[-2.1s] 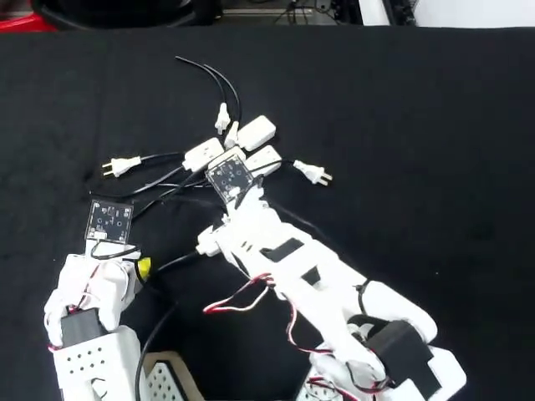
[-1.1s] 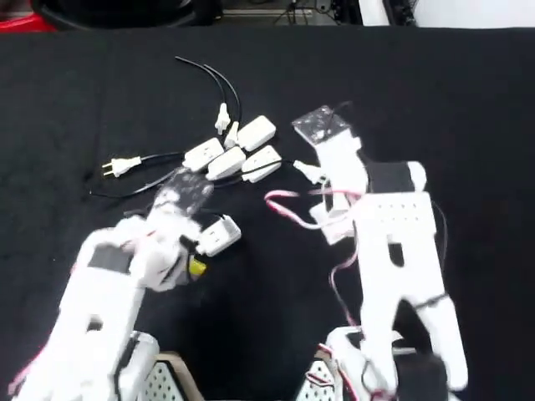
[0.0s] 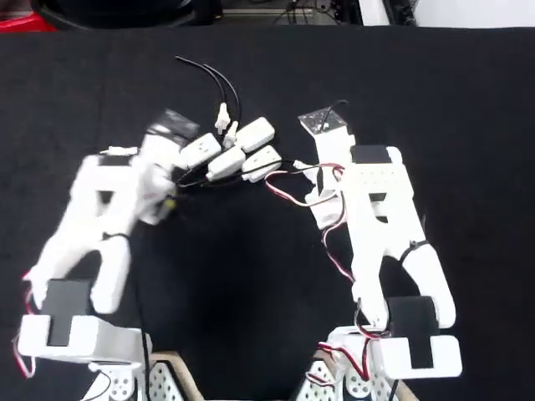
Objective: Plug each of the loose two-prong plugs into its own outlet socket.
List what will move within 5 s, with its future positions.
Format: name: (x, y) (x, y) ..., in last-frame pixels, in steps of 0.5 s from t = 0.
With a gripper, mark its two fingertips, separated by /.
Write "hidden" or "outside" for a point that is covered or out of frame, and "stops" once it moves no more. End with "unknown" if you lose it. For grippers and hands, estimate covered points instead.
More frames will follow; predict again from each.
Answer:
white outlet socket with black cord: (155, 209) (96, 205) (94, 201) (94, 201) (94, 201) (94, 201) (92, 202) (90, 204) (88, 206) (88, 209) (85, 224)
white outlet socket with black cord: (200, 151) (200, 151) (200, 151) (200, 151) (200, 151) (200, 151) (194, 147) (179, 137) (170, 141) (171, 164) (174, 212)
white outlet socket with black cord: (254, 135) (254, 135) (254, 135) (254, 135) (254, 135) (254, 135) (250, 135) (239, 133) (229, 136) (222, 148) (223, 184)
white two-prong plug with black cord: (222, 119) (222, 119) (222, 119) (222, 119) (222, 119) (222, 119) (220, 117) (215, 112) (211, 109) stops
white two-prong plug with black cord: (231, 135) (231, 135) (231, 135) (231, 135) (231, 135) (231, 135) (227, 133) (217, 127) (211, 124) stops
left gripper: (170, 213)/(150, 196) (104, 217)/(85, 195) (59, 185)/(40, 176) (174, 153)/(155, 140) (197, 160)/(179, 142) (206, 163)/(189, 142) (201, 162)/(185, 140) (187, 150)/(171, 129) (179, 151)/(163, 132) (180, 173)/(163, 154) (183, 222)/(167, 202)

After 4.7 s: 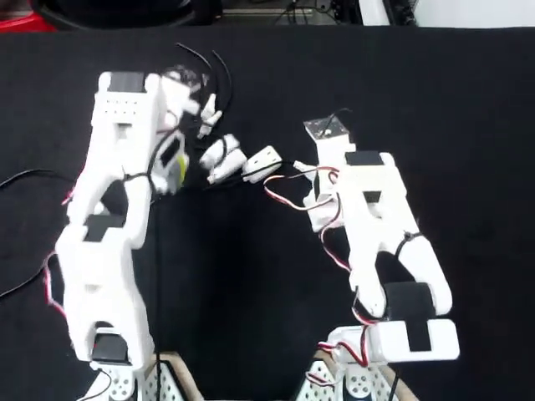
white outlet socket with black cord: (88, 211) (84, 234) (82, 244) (81, 246) (81, 248) (78, 248) (79, 249) (79, 249) (79, 249) (81, 250) (83, 251)
white outlet socket with black cord: (171, 174) (176, 238) (180, 265) (184, 266) (189, 267) (185, 264) (175, 288) (182, 276) (184, 272) (180, 280) (175, 289)
white outlet socket with black cord: (219, 152) (226, 206) (231, 229) (235, 232) (239, 236) (239, 236) (237, 240) stops
left gripper: (181, 181)/(163, 163) (184, 249)/(169, 228) (185, 277)/(172, 254) (185, 278)/(174, 255) (184, 278)/(176, 256) (181, 275)/(174, 253) (185, 299)/(171, 275) (181, 287)/(176, 263) (181, 282)/(177, 260) (180, 290)/(175, 267) (178, 299)/(172, 277)

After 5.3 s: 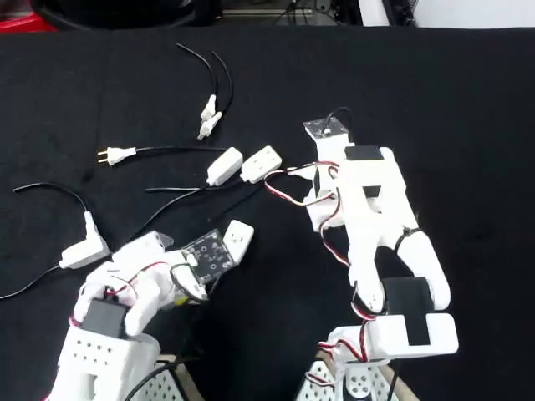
white outlet socket with black cord: (171, 294) (176, 294) (170, 303) (158, 317) (160, 319) (164, 322) (165, 295) (173, 279) (178, 270) (176, 267) (185, 254)
left gripper: (177, 305)/(171, 282) (182, 293)/(173, 275) (183, 272)/(166, 258) (161, 280)/(152, 264) (141, 328)/(154, 301) (153, 335)/(166, 308) (159, 308)/(168, 283) (171, 293)/(172, 267) (181, 285)/(176, 258) (182, 279)/(176, 254) (187, 266)/(182, 243)

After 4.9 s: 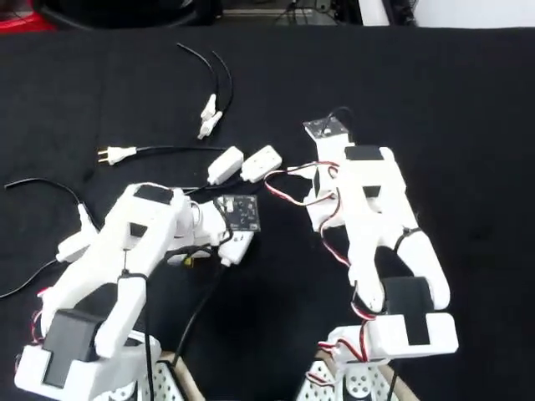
white outlet socket with black cord: (186, 253) (183, 260) (189, 262) (189, 258) (188, 257) (186, 256) (184, 250) (183, 244) (184, 225) (183, 218) (182, 228)
left gripper: (187, 265)/(182, 242) (184, 272)/(180, 247) (189, 283)/(183, 250) (187, 280)/(181, 246) (180, 285)/(180, 244) (189, 277)/(182, 244) (187, 266)/(180, 238) (185, 255)/(178, 232) (175, 253)/(162, 216) (168, 251)/(152, 201) (171, 242)/(152, 187)

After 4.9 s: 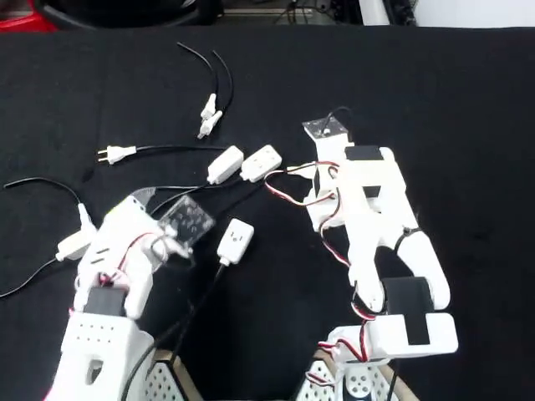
white outlet socket with black cord: (181, 228) (188, 233) (191, 252) (190, 266) (189, 281) (187, 289) (184, 291) (179, 287) (174, 279) (172, 289) (169, 268)
left gripper: (164, 250)/(150, 190) (192, 222)/(158, 182) (196, 245)/(169, 204) (195, 260)/(174, 220) (183, 256)/(163, 228) (181, 276)/(164, 249) (187, 319)/(176, 278) (185, 320)/(179, 280) (177, 294)/(174, 265) (178, 302)/(174, 275) (181, 279)/(169, 251)

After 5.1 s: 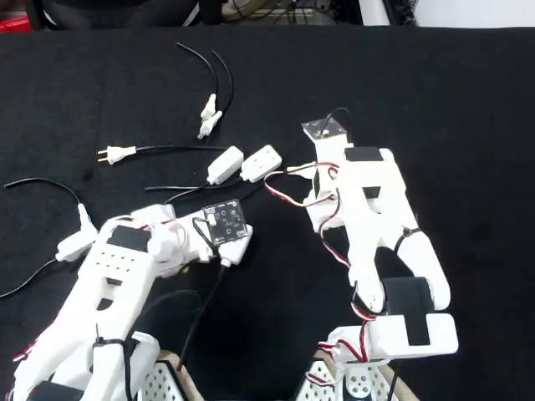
white outlet socket with black cord: (169, 261) (183, 253) (189, 249) stops
white two-prong plug with black cord: (307, 171) (307, 171) hidden hidden hidden (318, 195) (317, 241) (299, 263) (296, 268) (295, 272) (278, 262)
left gripper: (182, 272)/(167, 245) (168, 261)/(150, 237) (159, 261)/(141, 238) (155, 270)/(136, 244) (150, 278)/(131, 251) stops
right gripper: (330, 224)/(348, 219) (329, 213)/(348, 206) (325, 202)/(343, 194) (320, 192)/(334, 182) (315, 182)/(325, 169) (316, 194)/(327, 183) (313, 243)/(325, 234) (293, 263)/(306, 254) (289, 267)/(302, 259) (288, 270)/(301, 261) (273, 264)/(286, 255)

